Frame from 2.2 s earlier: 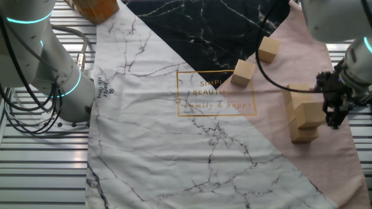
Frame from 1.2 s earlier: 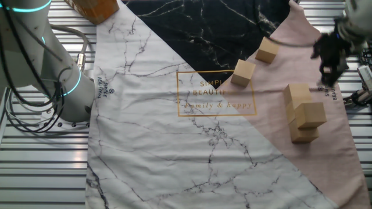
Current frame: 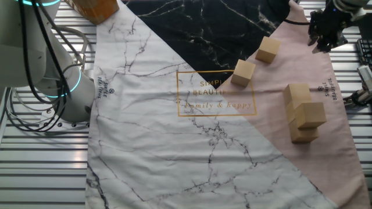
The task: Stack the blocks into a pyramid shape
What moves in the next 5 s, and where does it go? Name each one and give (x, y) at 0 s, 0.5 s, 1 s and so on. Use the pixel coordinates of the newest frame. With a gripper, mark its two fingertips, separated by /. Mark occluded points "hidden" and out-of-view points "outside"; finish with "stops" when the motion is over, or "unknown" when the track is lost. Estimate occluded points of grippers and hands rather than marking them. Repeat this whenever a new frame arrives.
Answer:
gripper: (310, 47)/(314, 52) (310, 47)/(314, 52) (312, 49)/(313, 49) (313, 49)/(313, 49) (312, 50)/(312, 50) (313, 49)/(313, 49) (307, 42)/(307, 42) (286, 43)/(286, 43) (275, 51)/(275, 51) (266, 56)/(266, 56) (265, 55)/(265, 55)

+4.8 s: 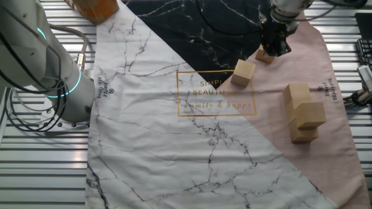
gripper: (266, 56)/(266, 56) (265, 55)/(265, 55) (264, 53)/(264, 53) (252, 52)/(252, 52) (245, 55)/(245, 55) (239, 55)/(246, 57) (237, 54)/(248, 58) (238, 52)/(247, 59) (241, 54)/(246, 64) (245, 59)/(246, 69) (250, 62)/(246, 78)

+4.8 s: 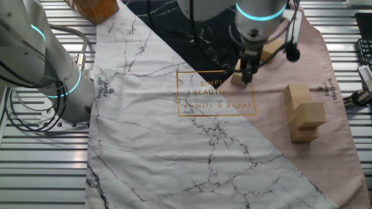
gripper: (250, 64)/(247, 80) (256, 60)/(252, 81) (256, 58)/(252, 79) (254, 57)/(250, 77) (254, 58)/(250, 78) (250, 61)/(247, 78) stops

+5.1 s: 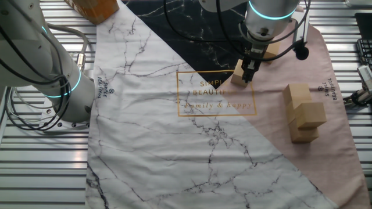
gripper: (250, 60)/(246, 80) (250, 60)/(245, 80) (250, 61)/(246, 81) (249, 62)/(245, 82) (249, 63)/(244, 82) (248, 63)/(244, 83) (248, 64)/(244, 83) stops

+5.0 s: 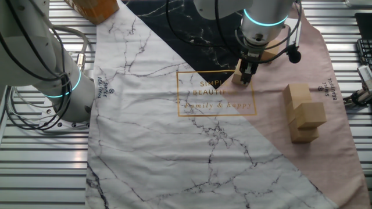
wooden cube: (244, 72) (245, 69) (250, 65) (263, 60) (273, 58) (282, 58) (289, 57) (293, 59) (295, 62) (297, 65) (298, 70)
gripper: (248, 66)/(245, 81) (249, 62)/(247, 78) (252, 58)/(252, 73) (263, 52)/(267, 68) (273, 51)/(280, 66) (281, 50)/(292, 64) (284, 50)/(299, 62) (283, 53)/(302, 60) (283, 58)/(302, 60) (286, 65)/(305, 65) (287, 69)/(306, 69)

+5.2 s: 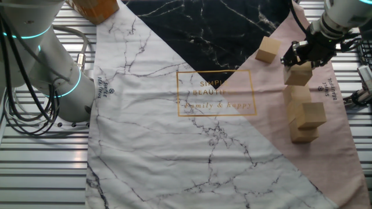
wooden cube: (298, 72) (299, 77) (301, 80) (301, 83) (302, 84) (303, 86) (303, 89) stops
gripper: (287, 70)/(306, 70) (287, 74)/(306, 73) (289, 78)/(308, 76) (290, 81)/(309, 79) (290, 82)/(309, 81) (290, 84)/(310, 83) (292, 86)/(311, 84) stops

